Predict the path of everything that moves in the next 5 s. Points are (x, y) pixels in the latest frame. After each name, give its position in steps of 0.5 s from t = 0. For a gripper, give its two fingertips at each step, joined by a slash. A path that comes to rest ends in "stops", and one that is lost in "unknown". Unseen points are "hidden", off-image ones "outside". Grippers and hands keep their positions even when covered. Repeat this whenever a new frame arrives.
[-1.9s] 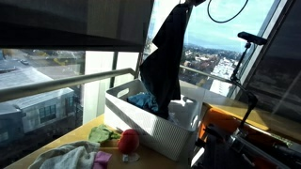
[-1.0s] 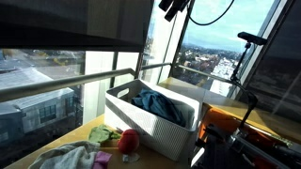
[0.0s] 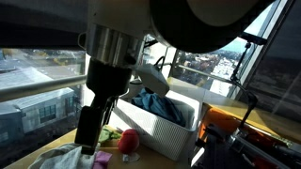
white towel: (67, 159) (67, 159) (65, 159) (63, 159) (72, 153) (81, 147) (91, 137) (106, 91) (134, 46) (161, 46) (161, 69)
pink cloth: (101, 161) (101, 161) (101, 164) (101, 165) (115, 157) (123, 145) (134, 133) (150, 82) (170, 34) (184, 36) (183, 63)
gripper: (104, 123)/(90, 150) (100, 141)/(86, 167) (101, 159)/outside (97, 167)/outside (103, 148)/(101, 150) (113, 122)/(112, 123) (117, 113)/(116, 114) (136, 48)/(136, 48) outside (183, 11)/(183, 10) (181, 42)/(181, 42)

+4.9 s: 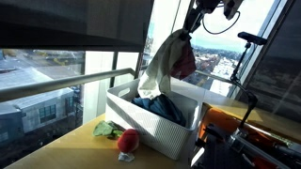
white towel: (161, 68) (161, 77) (160, 83) (159, 88) (159, 92) (159, 96) (159, 99) stops
pink cloth: (184, 61) (180, 79) (180, 87) (179, 95) (179, 102) (179, 109) (179, 113) stops
gripper: (182, 40)/(181, 39) (175, 59)/(175, 58) (172, 68)/(172, 68) (175, 73)/(175, 73) (176, 74)/(174, 74) (172, 54)/(167, 53) (155, 72)/(153, 82) (151, 102)/(161, 125) (152, 103)/(171, 123) (132, 97)/(152, 111) (114, 100)/(132, 112)

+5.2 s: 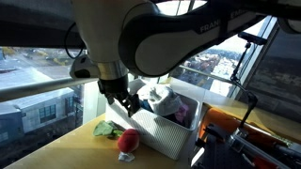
red plush radish with green leaves: (119, 137) (119, 137) (120, 138) (121, 139) (120, 147) (120, 147) (119, 144) (115, 137) (114, 96) (123, 66) (134, 76)
gripper: (113, 103)/(130, 114) (111, 115)/(128, 127) (120, 118)/(135, 128) (123, 125)/(137, 136) (123, 134)/(137, 146) (126, 135)/(137, 145) (132, 138)/(134, 141) (128, 132)/(129, 133) (119, 87)/(119, 88) (145, 53)/(145, 54) (156, 74)/(156, 75)

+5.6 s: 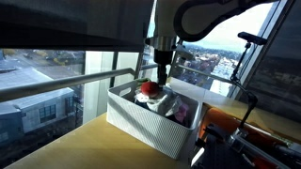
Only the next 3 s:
gripper: (160, 86)/(160, 90) (164, 82)/(165, 92) (170, 76)/(171, 85) (173, 71)/(171, 76) (175, 73)/(173, 78) stops

